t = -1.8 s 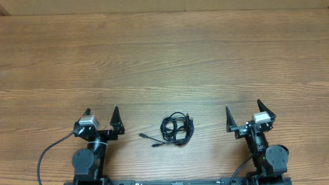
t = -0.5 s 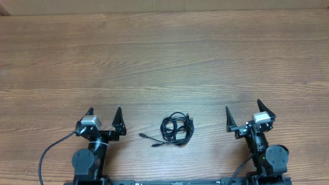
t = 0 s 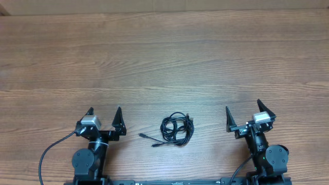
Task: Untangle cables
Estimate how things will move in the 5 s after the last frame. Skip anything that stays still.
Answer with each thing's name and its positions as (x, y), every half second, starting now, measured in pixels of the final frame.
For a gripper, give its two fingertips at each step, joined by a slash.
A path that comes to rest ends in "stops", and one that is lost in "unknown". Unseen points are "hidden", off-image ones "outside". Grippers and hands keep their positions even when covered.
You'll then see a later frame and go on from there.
robot's left gripper: (93, 108)/(119, 108) (93, 108)/(119, 108) (96, 108)/(121, 109) (91, 110)/(119, 112) (103, 94)/(130, 102) (134, 88)/(158, 102) (153, 102)/(172, 118) (155, 108)/(173, 122) (153, 109)/(172, 124) (152, 107)/(170, 121) (153, 114)/(170, 127)

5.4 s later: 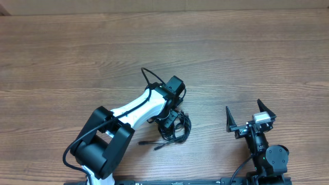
black cable bundle: (174, 128) (173, 124) (176, 109) (183, 91) (185, 89) (187, 90) (190, 92) (200, 102) (208, 108) (214, 111) (218, 113)
robot's left gripper: (158, 118)/(167, 125) (162, 120)/(163, 121) (163, 100)/(164, 100) (163, 85)/(164, 86) (167, 81)/(168, 82) (170, 82)/(171, 82) (172, 82)/(173, 83) (185, 90)/(186, 91) (194, 93)/(194, 94) (203, 97)/(204, 98) (205, 97)/(206, 98)
robot's right gripper: (228, 107)/(257, 100) (228, 107)/(257, 100) (228, 107)/(257, 100) (228, 107)/(257, 100) (228, 107)/(257, 100) (234, 103)/(261, 97) (245, 114)/(272, 109) (235, 122)/(261, 117) (230, 109)/(255, 110) (229, 108)/(254, 111) (240, 110)/(248, 111)

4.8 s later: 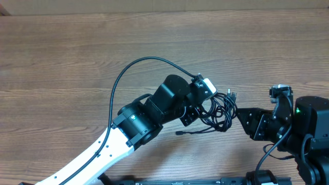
black cable bundle: (218, 113) (217, 113) (216, 111) (219, 113) (221, 114) (226, 116) (229, 118) (233, 118) (234, 118) stops
robot's left gripper: (204, 97)/(204, 98) (201, 96)/(201, 97) (202, 96)/(203, 97) (208, 100)/(209, 101) (208, 100)/(208, 101) (215, 102)/(216, 103) (217, 105)/(218, 105) (222, 110)/(222, 111) (226, 118)/(226, 119) (229, 122)/(229, 123) (229, 126)/(230, 127)
robot's right gripper: (238, 111)/(246, 112) (240, 111)/(249, 112) (236, 112)/(247, 111) (236, 109)/(246, 107) (238, 104)/(238, 104) (238, 104)/(241, 103) (246, 103)/(250, 103) (252, 103)/(259, 105) (250, 100)/(260, 102) (244, 95)/(252, 97) (234, 94)/(241, 94)

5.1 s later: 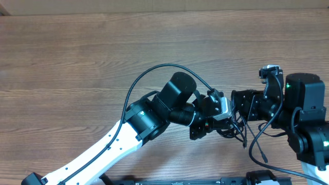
black cable bundle: (233, 121) (232, 115) (232, 110) (229, 108) (223, 105) (219, 103) (214, 100) (211, 97) (210, 95) (208, 94) (207, 96)
robot's left gripper: (229, 126)/(229, 127) (224, 118)/(224, 119) (214, 113)/(215, 114) (211, 111)/(211, 112) (207, 109)/(208, 110) (203, 100)/(203, 100) (197, 98)/(197, 98) (187, 92)/(187, 92) (184, 88)/(185, 88) (187, 89)/(187, 90) (186, 91)/(186, 92)
robot's right gripper: (233, 95)/(241, 95) (249, 100)/(251, 101) (257, 104)/(261, 106) (252, 99)/(266, 106) (236, 97)/(260, 102) (242, 94)/(270, 103) (242, 93)/(269, 102) (237, 96)/(261, 102) (239, 95)/(264, 101) (236, 95)/(264, 96) (226, 103)/(252, 96)

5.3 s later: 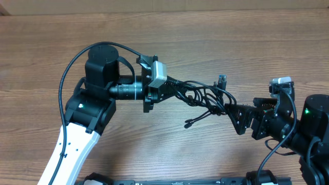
black cable bundle: (206, 98) (205, 95) (205, 93) (205, 96) (204, 98) (208, 102) (216, 105) (215, 120) (216, 123) (213, 105) (209, 84)
robot's left gripper: (186, 88)/(186, 89) (185, 86)/(185, 87) (184, 83)/(185, 84) (185, 88)/(186, 89) (185, 85)/(185, 86) (191, 88)/(191, 89) (195, 94)/(195, 95) (194, 107)/(194, 108) (194, 110)/(193, 110) (193, 93)/(193, 94) (188, 78)/(188, 79)
robot's right gripper: (227, 106)/(252, 100) (231, 96)/(258, 89) (234, 98)/(262, 89) (239, 95)/(270, 87) (230, 105)/(258, 91) (227, 110)/(253, 93) (240, 98)/(272, 91) (240, 96)/(271, 89) (264, 81)/(298, 91) (263, 88)/(296, 101) (237, 104)/(266, 108)

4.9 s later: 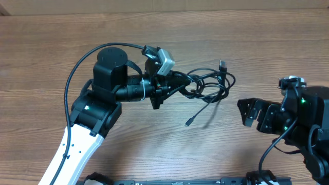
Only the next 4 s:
black cable bundle: (209, 86) (211, 76) (218, 76) (223, 78) (223, 81) (221, 84) (216, 86) (198, 76) (203, 71)
robot's left gripper: (189, 80)/(189, 81) (191, 71)/(192, 72) (203, 73)/(203, 73) (205, 74)/(205, 75) (206, 76)/(206, 76) (203, 70)/(203, 70) (194, 65)/(195, 65) (182, 71)/(182, 71) (185, 61)/(185, 61)
robot's right gripper: (241, 103)/(270, 107) (225, 101)/(248, 99) (227, 95)/(242, 93) (233, 88)/(240, 88) (237, 88)/(237, 88) (232, 104)/(232, 104) (225, 113)/(225, 113) (222, 110)/(223, 109) (222, 112)/(230, 106)

